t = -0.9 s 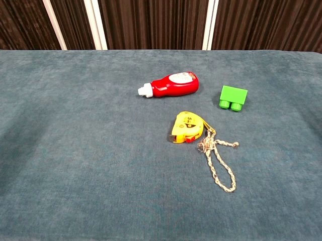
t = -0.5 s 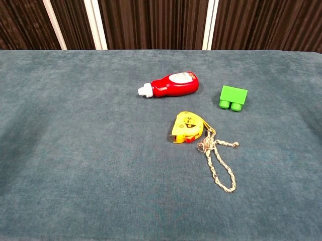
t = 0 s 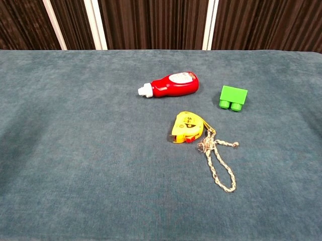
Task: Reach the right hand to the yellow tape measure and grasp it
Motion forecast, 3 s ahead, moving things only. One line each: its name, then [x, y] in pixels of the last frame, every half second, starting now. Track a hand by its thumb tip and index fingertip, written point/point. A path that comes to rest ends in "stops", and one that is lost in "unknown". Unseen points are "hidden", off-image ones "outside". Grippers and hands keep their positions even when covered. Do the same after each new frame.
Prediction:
yellow tape measure: [188, 127] [188, 127] [188, 127] [188, 127] [188, 127] [187, 128] [188, 107]
right robot hand: outside outside [273, 124]/[238, 65] [217, 140]/[182, 87] [201, 143]/[172, 105] [196, 141]/[172, 116] [195, 119]/[175, 96]

